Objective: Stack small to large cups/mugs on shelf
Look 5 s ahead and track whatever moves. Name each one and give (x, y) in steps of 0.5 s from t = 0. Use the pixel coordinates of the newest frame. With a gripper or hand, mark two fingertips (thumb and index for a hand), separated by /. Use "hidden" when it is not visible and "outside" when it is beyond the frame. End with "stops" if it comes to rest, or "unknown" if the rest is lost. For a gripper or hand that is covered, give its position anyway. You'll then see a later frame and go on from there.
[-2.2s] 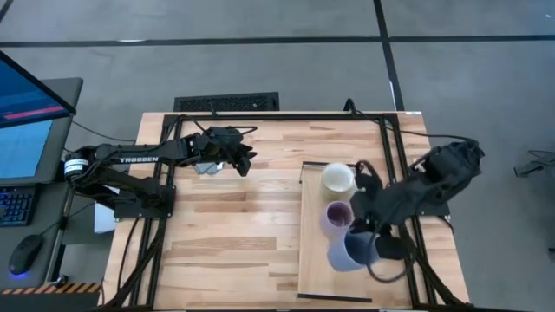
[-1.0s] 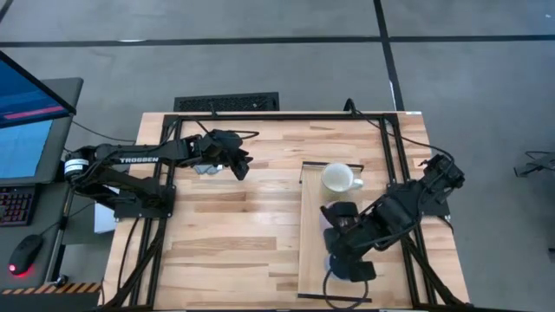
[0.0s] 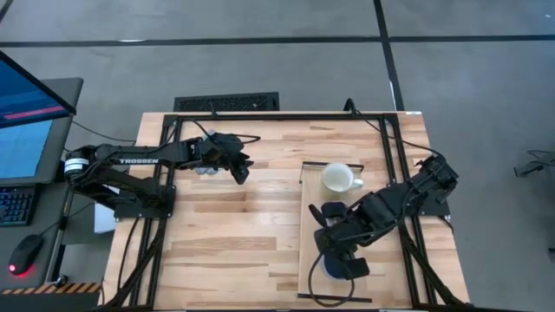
robot's right gripper: (333, 249)/(333, 249) (332, 252)/(332, 252) (335, 252)/(335, 252) (338, 255)/(337, 250) (338, 257)/(335, 248) (338, 260)/(334, 246) (337, 263)/(330, 246) (336, 267)/(328, 251) (342, 265)/(332, 248) (343, 245)/(334, 227) (371, 161)/(370, 141)

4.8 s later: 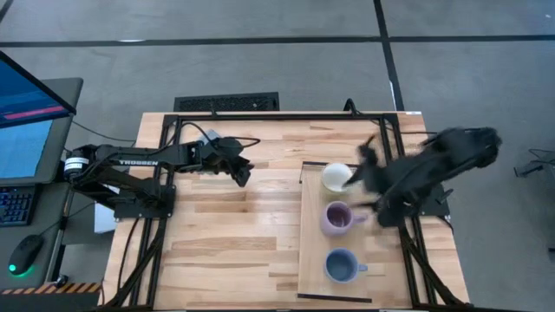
robot's left gripper: (250, 161)/(254, 166) (259, 148)/(262, 153) (248, 126)/(252, 132) (237, 120)/(241, 125) (235, 122)/(239, 127) (224, 121)/(228, 125) (209, 123)/(213, 128) (211, 130)/(215, 135) (212, 136)/(216, 141) (214, 149)/(217, 154) (215, 144)/(218, 150)
robot's right gripper: (349, 209)/(343, 190) (400, 123)/(404, 104) (407, 120)/(414, 106) (396, 132)/(403, 120) (395, 128)/(404, 118) (398, 125)/(409, 116) (390, 130)/(398, 118) (395, 124)/(409, 116) (388, 122)/(404, 119) (409, 112)/(426, 112) (435, 112)/(452, 114)

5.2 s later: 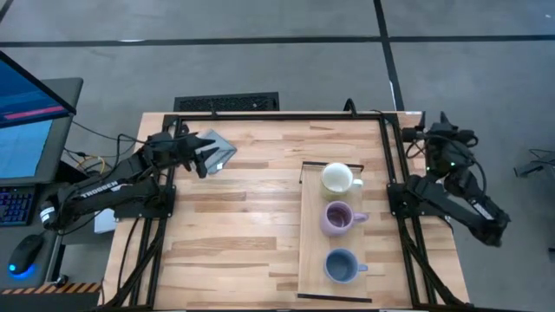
robot's left gripper: (216, 141)/(219, 147) (217, 135)/(220, 142) (208, 129)/(212, 134) (203, 133)/(207, 138) (201, 139)/(205, 145) stops
robot's right gripper: (425, 112)/(442, 112) (400, 113)/(415, 111) (385, 119)/(399, 114) (382, 121)/(395, 116) (378, 125)/(391, 119) (375, 129)/(387, 124) stops

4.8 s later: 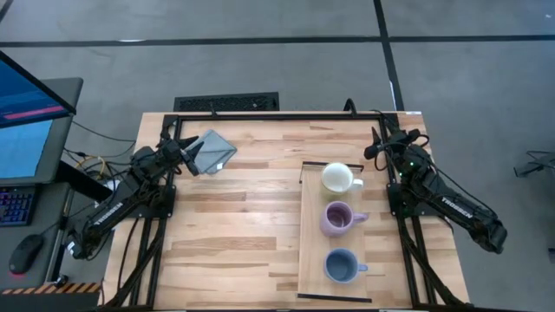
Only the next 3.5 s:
human hand: outside outside outside outside (1, 308)/(10, 291) (2, 273)/(19, 256) (3, 265)/(19, 248) (3, 265)/(17, 249)

